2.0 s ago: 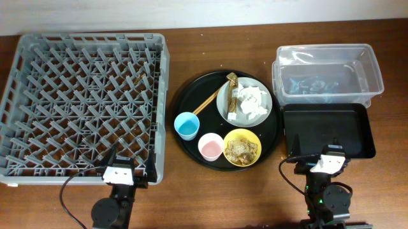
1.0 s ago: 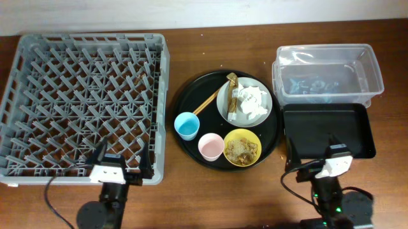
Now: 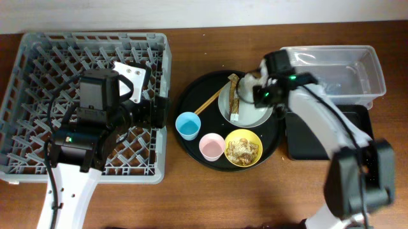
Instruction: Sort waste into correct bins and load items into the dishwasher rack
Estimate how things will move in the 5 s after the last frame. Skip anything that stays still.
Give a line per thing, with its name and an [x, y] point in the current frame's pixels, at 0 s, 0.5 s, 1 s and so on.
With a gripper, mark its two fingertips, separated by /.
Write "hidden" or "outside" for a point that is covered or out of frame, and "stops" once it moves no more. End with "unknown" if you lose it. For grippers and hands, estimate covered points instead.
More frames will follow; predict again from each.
crumpled white napkin: [251, 88] [287, 84] [301, 82] [301, 82] hidden hidden hidden [301, 82] hidden [301, 82] [301, 82]
gold wrapper: [234, 97] [234, 97] hidden [330, 82] stops
blue cup: [187, 125] [187, 125] [187, 125] [187, 125] [189, 119] [193, 110] [196, 100] [103, 109] [68, 159] [71, 161] [71, 161]
pink cup: [211, 146] [211, 146] [211, 146] [211, 146] [211, 146] [211, 146] [211, 146] [211, 146] [211, 146] [209, 140] [202, 112]
robot's left gripper: [135, 93]/[169, 101] [135, 93]/[169, 101] [135, 93]/[169, 101] [135, 93]/[169, 101] [133, 97]/[161, 93] [195, 103]/[192, 107] [195, 104]/[191, 108] [98, 123]/[108, 110] [62, 170]/[69, 152] [110, 119]/[137, 110] [172, 97]/[174, 95]
robot's right gripper: [261, 102]/[261, 102] [260, 74]/[276, 76] [263, 82]/[263, 82] [262, 100]/[276, 103] [208, 117]/[208, 117] [214, 93]/[214, 92] [204, 88]/[204, 88] [231, 104]/[245, 103] [227, 113]/[244, 110] [222, 143]/[236, 141] [213, 98]/[214, 98]

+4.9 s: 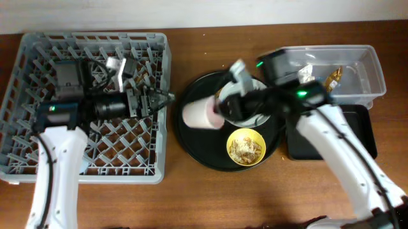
pink cup: [203, 114] [201, 104] [117, 130] [97, 156] [91, 158] [101, 161] stops
yellow bowl: [246, 147] [246, 147] [246, 147] [246, 147] [246, 147] [246, 147] [246, 147] [260, 141] [291, 127] [306, 119] [227, 152]
food scraps: [245, 151] [245, 151] [245, 151] [245, 151] [245, 151] [245, 151] [245, 151] [260, 148] [291, 142] [310, 138] [310, 135]
robot's left gripper: [160, 99]/[173, 98] [199, 109]/[196, 110] [114, 136]/[127, 124] [89, 171]/[103, 155] [92, 173]/[105, 157] [99, 177]/[112, 159] [99, 106]/[131, 100] [118, 99]/[151, 99] [119, 101]/[151, 100] [119, 102]/[151, 101] [127, 102]/[159, 103]
robot's right gripper: [215, 110]/[215, 110] [210, 98]/[210, 98] [230, 102]/[241, 103] [229, 110]/[244, 108] [229, 110]/[245, 108] [229, 110]/[245, 108] [232, 128]/[247, 128] [247, 129]/[247, 129] [305, 113]/[305, 113] [300, 115]/[300, 115] [207, 158]/[216, 154]

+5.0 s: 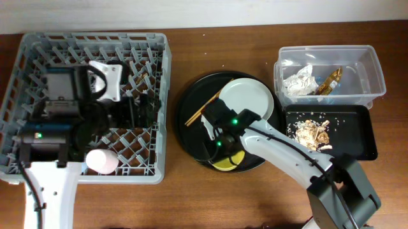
robot's left gripper: [127, 102]/[159, 103] [189, 113]/[208, 119] [168, 89]/[200, 99] [168, 89]/[200, 100] [177, 88]/[209, 98] [196, 103]/[206, 109] [198, 100]/[207, 106] [194, 95]/[209, 105] [195, 94]/[205, 101] [195, 100]/[202, 105] [197, 99]/[205, 104]
robot's right gripper: [207, 158]/[216, 154] [257, 114]/[274, 116] [250, 113]/[282, 116] [289, 143]/[325, 139] [282, 140]/[316, 136] stops

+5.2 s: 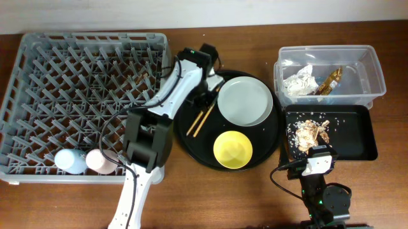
yellow bowl: [233, 149] [233, 149] [233, 149] [232, 150] [232, 150] [231, 150] [231, 150] [150, 109] [105, 103] [111, 106] [133, 111]
wooden chopstick: [204, 107] [171, 109] [152, 110] stops
wooden chopstick: [210, 108] [210, 108] [210, 108] [199, 111] [169, 117] [151, 119] [152, 116] stops
robot's left gripper: [206, 110]/[206, 110] [151, 81]/[151, 81] [146, 106]/[161, 106] [199, 116]/[209, 120] [169, 87]/[169, 87] [143, 112]/[161, 112] [210, 142]/[222, 147] [140, 92]/[140, 92] [89, 108]/[89, 108] [101, 122]/[103, 122] [172, 89]/[194, 91]

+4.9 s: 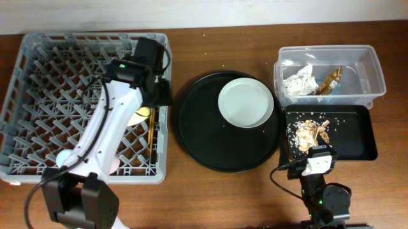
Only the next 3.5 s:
pale grey plate: [245, 102] [245, 102] [166, 73] [78, 69] [93, 86] [96, 87] stops
robot's left gripper: [135, 109]/[158, 104] [220, 112]/[230, 113] [141, 74]/[141, 74] [66, 71]/[66, 71] [76, 81]/[98, 86] [79, 117]/[127, 117] [99, 141]/[135, 138] [110, 146]/[143, 144]

